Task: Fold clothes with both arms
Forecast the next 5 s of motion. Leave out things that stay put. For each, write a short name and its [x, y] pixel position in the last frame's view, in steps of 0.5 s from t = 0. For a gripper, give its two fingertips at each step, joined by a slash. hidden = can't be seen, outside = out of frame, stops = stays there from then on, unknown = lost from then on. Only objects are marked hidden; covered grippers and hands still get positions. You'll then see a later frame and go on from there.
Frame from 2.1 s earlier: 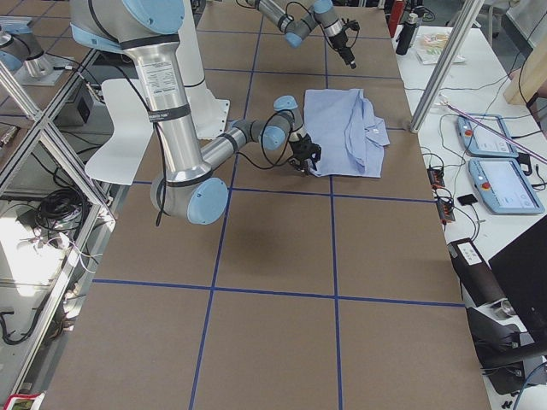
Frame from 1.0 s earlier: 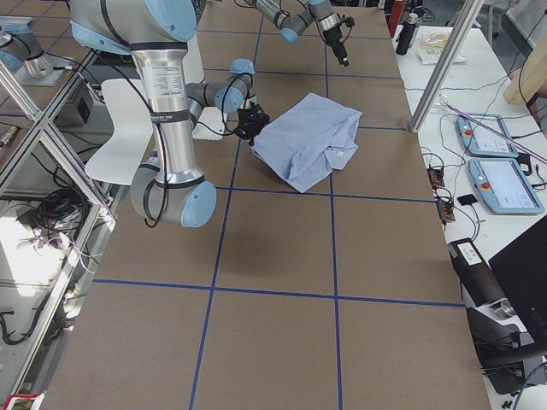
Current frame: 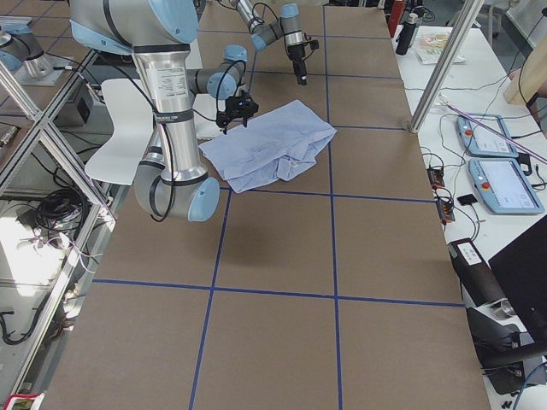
light blue shirt: [269, 146] [269, 146] [269, 146] [278, 141] [290, 134] [302, 126] [308, 124] stops
robot's left gripper: [302, 84]/[306, 85] [294, 93]/[298, 97] [297, 98]/[300, 102] [298, 101]/[300, 103] [305, 98]/[305, 98] [336, 86]/[336, 87] [370, 86]/[370, 86] [354, 70]/[356, 74] [336, 56]/[336, 59] [330, 49]/[328, 54] [329, 48]/[327, 54]
robot's right gripper: [242, 127]/[224, 134] [284, 131]/[267, 141] [297, 134]/[280, 145] [300, 134]/[284, 146] [302, 134]/[285, 146] [302, 134]/[285, 145] [301, 134]/[284, 145] [297, 128]/[282, 139] [279, 118]/[269, 131] [265, 119]/[264, 131] [262, 118]/[264, 128]

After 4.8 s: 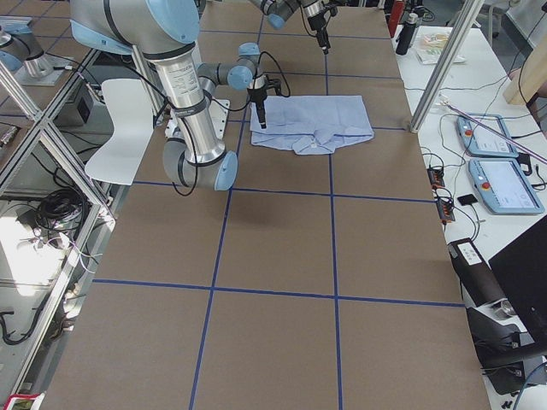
robot's right gripper: [263, 118]/[264, 128] [260, 119]/[264, 128] [261, 125]/[265, 133] [267, 133]/[272, 141] [260, 144]/[264, 153] [267, 136]/[270, 145] [286, 127]/[289, 137] [291, 139]/[294, 149] [279, 145]/[282, 157] [287, 135]/[290, 146] [313, 137]/[316, 147]

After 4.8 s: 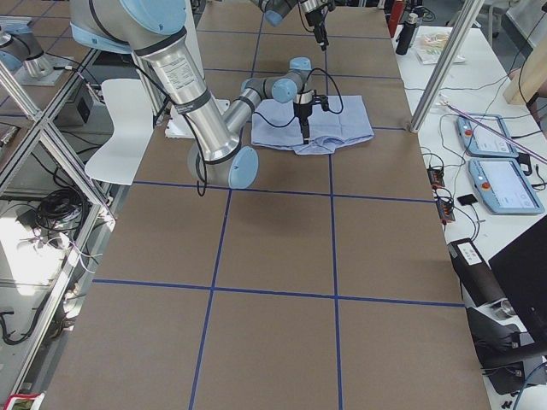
robot's left gripper: [327, 46]/[325, 50] [327, 46]/[325, 50] [327, 45]/[325, 49] [321, 42]/[318, 44] [315, 42]/[312, 43] [315, 41]/[311, 41] stops
robot's right gripper: [302, 134]/[305, 144] [326, 147]/[329, 157] [327, 148]/[330, 160] [308, 137]/[305, 150] [292, 125]/[280, 137] [285, 121]/[268, 131] [279, 131]/[263, 141] [272, 136]/[256, 145] [267, 140]/[254, 148] [265, 142]/[253, 148] [261, 144]/[259, 145]

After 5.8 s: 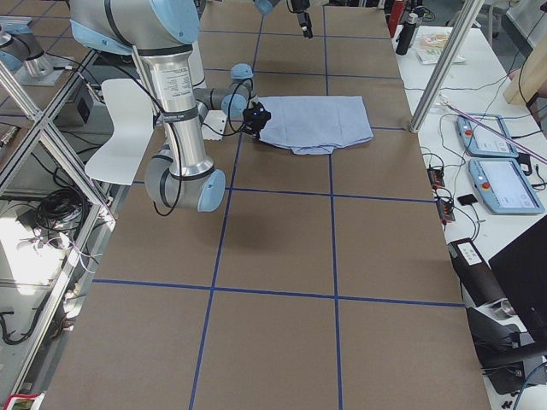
light blue shirt: [313, 123] [308, 125] [305, 125] [302, 126] [302, 126] [302, 126] [302, 126] [302, 126] [302, 126] [304, 125] [308, 125]
robot's left gripper: [311, 38]/[307, 37] [292, 50]/[291, 47] [267, 72]/[271, 70] [257, 84]/[262, 84] [251, 89]/[255, 91] [246, 94]/[250, 96] [245, 96]/[248, 98] [246, 99]/[247, 100] [247, 99]/[247, 99] [246, 93]/[246, 93] [274, 83]/[274, 83]
robot's right gripper: [258, 138]/[258, 138] [251, 135]/[251, 135] [246, 133]/[246, 133] [243, 134]/[243, 134] [243, 135]/[243, 135] [243, 136]/[243, 136] [243, 136]/[243, 136] [244, 135]/[243, 135] [244, 135]/[244, 135] [247, 130]/[246, 130] [264, 122]/[264, 122]

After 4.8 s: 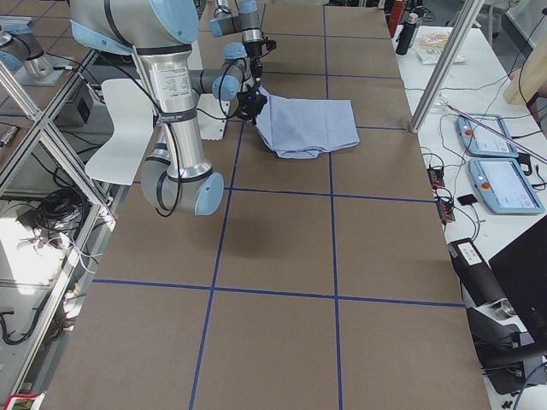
light blue shirt: [305, 125] [313, 125] [319, 125] [325, 124] [329, 126] stops
robot's left gripper: [259, 87]/[259, 87] [293, 77]/[293, 77] [316, 78]/[316, 78] [326, 82]/[326, 82] [337, 91]/[337, 91] [349, 86]/[353, 88] [348, 80]/[353, 81] [341, 69]/[341, 72] [341, 45]/[336, 51] [345, 18]/[339, 25] [343, 5]/[337, 11]
robot's right gripper: [255, 124]/[255, 125] [281, 121]/[281, 121] [312, 122]/[312, 122] [331, 126]/[331, 126] [343, 137]/[342, 137] [362, 136]/[353, 142] [368, 128]/[353, 139] [369, 151]/[358, 165] [367, 189]/[360, 207] [357, 230]/[356, 254] [337, 259]/[336, 288]

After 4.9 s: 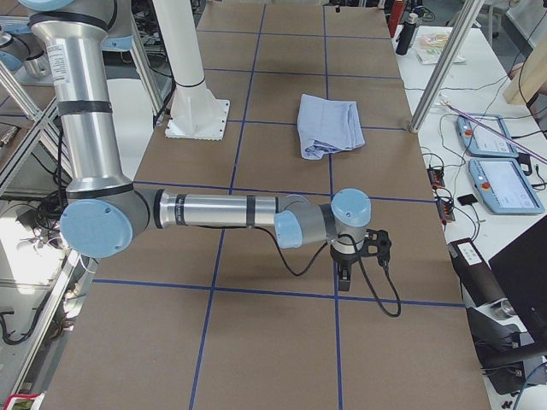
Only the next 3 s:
robot's left gripper: [343, 5]/[338, 12] outside outside outside stops
robot's right gripper: [341, 258]/[341, 286] [307, 265]/[305, 295] [296, 267]/[296, 296] [293, 262]/[294, 291] [293, 263]/[293, 293] [299, 258]/[301, 287] [297, 260]/[298, 289]

